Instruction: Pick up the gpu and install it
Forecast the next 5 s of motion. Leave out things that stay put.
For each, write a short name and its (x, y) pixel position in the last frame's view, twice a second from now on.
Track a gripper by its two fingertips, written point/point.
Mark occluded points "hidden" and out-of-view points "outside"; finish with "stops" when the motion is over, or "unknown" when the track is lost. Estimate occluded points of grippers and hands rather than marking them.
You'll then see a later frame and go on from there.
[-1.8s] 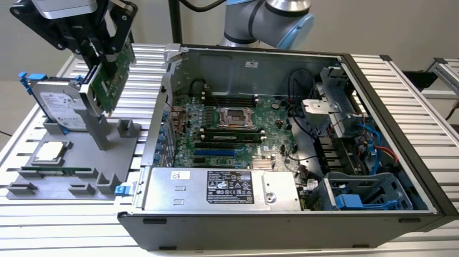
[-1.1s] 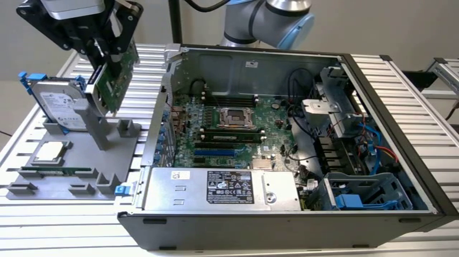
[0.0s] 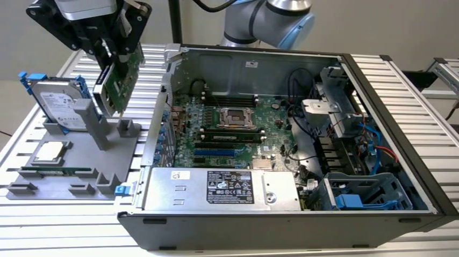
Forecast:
green graphics card: (120, 81) (123, 81) (126, 81) (130, 81) (133, 81) (137, 81) (141, 81) (145, 81) (148, 81) (152, 81) (156, 82)
gripper: (119, 74)/(119, 74) (123, 74)/(123, 74) (126, 74)/(126, 74) (129, 74)/(129, 74) (133, 74)/(133, 74) (138, 75)/(138, 75) (142, 75)/(142, 75) (146, 75)/(146, 75) (150, 75)/(150, 75) (154, 75)/(154, 75) (159, 75)/(159, 75)

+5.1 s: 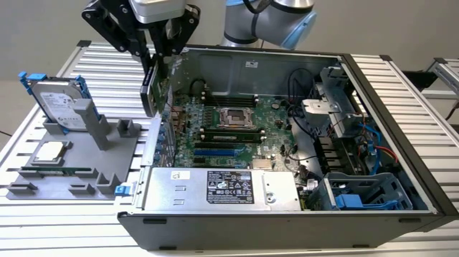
green graphics card: (156, 82) (160, 82) (164, 82) (168, 82) (171, 82) (175, 82) (180, 82) (184, 83) (189, 83) (194, 83) (199, 83)
gripper: (160, 75)/(160, 75) (164, 75)/(164, 75) (168, 75)/(168, 75) (172, 75)/(172, 75) (177, 76)/(177, 76) (181, 76)/(181, 76) (185, 76)/(185, 76) (190, 76)/(190, 76) (195, 76)/(195, 76) (199, 76)/(199, 76) (203, 76)/(203, 76)

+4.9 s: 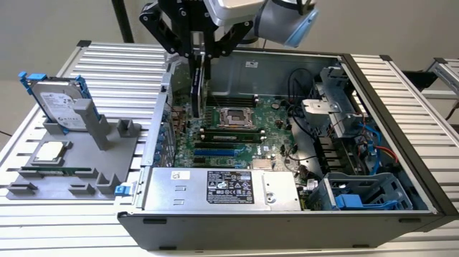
green graphics card: (198, 83) (202, 83) (207, 83) (212, 83) (217, 83) (222, 83) (228, 83) (233, 83) (238, 83) (242, 83) (246, 83)
gripper: (203, 76)/(203, 76) (207, 76)/(207, 76) (211, 76)/(211, 76) (216, 77)/(216, 77) (220, 77)/(220, 77) (224, 77)/(224, 77) (229, 77)/(229, 77) (234, 77)/(234, 77) (238, 77)/(238, 77) (243, 77)/(243, 77) (246, 77)/(246, 77)

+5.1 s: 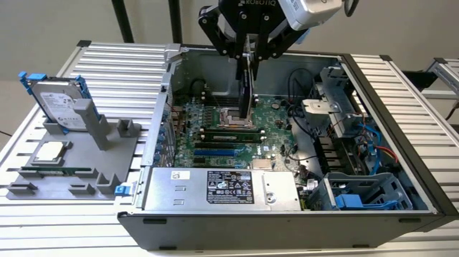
green graphics card: (247, 83) (250, 83) (253, 83) (255, 83) (258, 83) stops
gripper: (247, 77)/(247, 77) (250, 77)/(250, 77) (253, 77)/(253, 77) (255, 78)/(255, 78) (257, 78)/(257, 78) (260, 78)/(260, 78) stops

